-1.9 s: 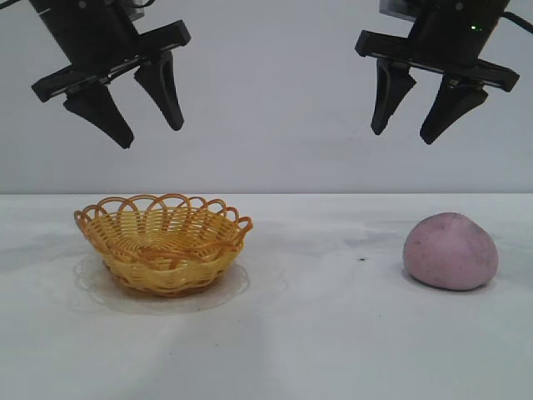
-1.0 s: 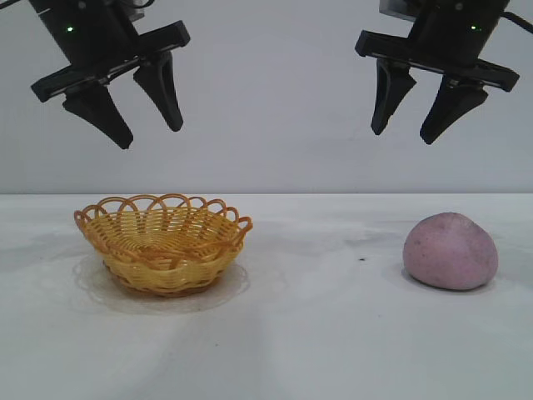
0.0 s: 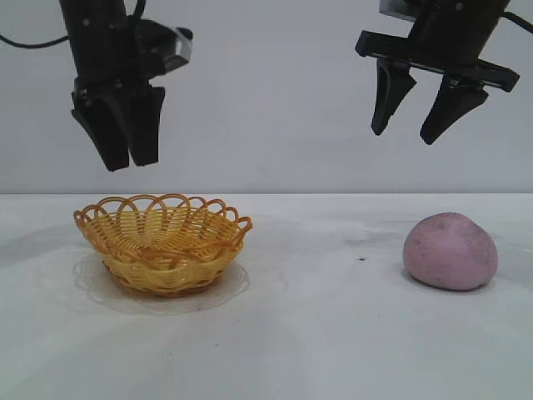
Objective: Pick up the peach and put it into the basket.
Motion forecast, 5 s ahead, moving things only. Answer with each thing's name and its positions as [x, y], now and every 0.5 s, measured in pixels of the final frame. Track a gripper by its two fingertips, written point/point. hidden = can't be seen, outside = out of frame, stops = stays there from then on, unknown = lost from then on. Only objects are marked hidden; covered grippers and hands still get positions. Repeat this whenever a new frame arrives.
yellow wicker basket: [163, 245] [163, 245] [172, 238] [214, 188] [262, 187] [273, 217] [271, 241] stops
left gripper: [118, 169]/[147, 164] [121, 203]/[147, 201] [131, 213]/[141, 218] [149, 156]/[158, 159] [166, 176]/[178, 169] [171, 216]/[184, 207] [151, 247]/[207, 219] [117, 203]/[198, 170] [53, 142]/[97, 140] outside outside

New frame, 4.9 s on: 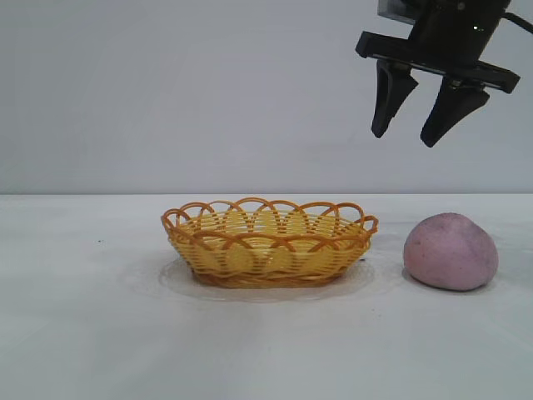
pink peach: [451, 252] [451, 252] [451, 252] [451, 252] [451, 252] [451, 252] [451, 247] [387, 163] [323, 133] [277, 202] [273, 228]
right gripper: [377, 137]/[429, 147] [378, 138]/[430, 148] [380, 140]/[432, 150] [388, 138]/[439, 145] [420, 99]/[472, 112] [433, 162]/[490, 174] [424, 239]/[473, 235] [373, 152]/[412, 141] [319, 120]/[350, 104] [268, 181]/[303, 173] [262, 170]/[312, 179]

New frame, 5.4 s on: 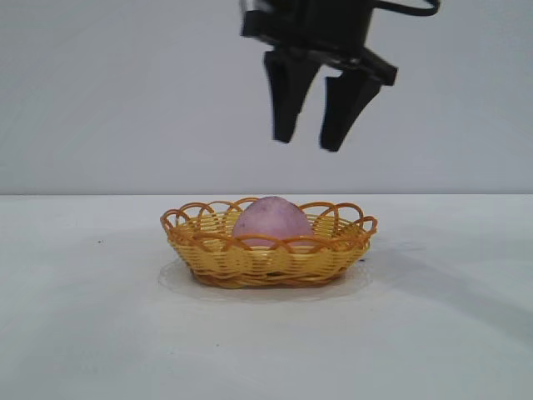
right gripper: [282, 141]/[330, 150] [445, 110]/[492, 112] [526, 63]/[531, 65] outside outside outside outside outside outside outside outside

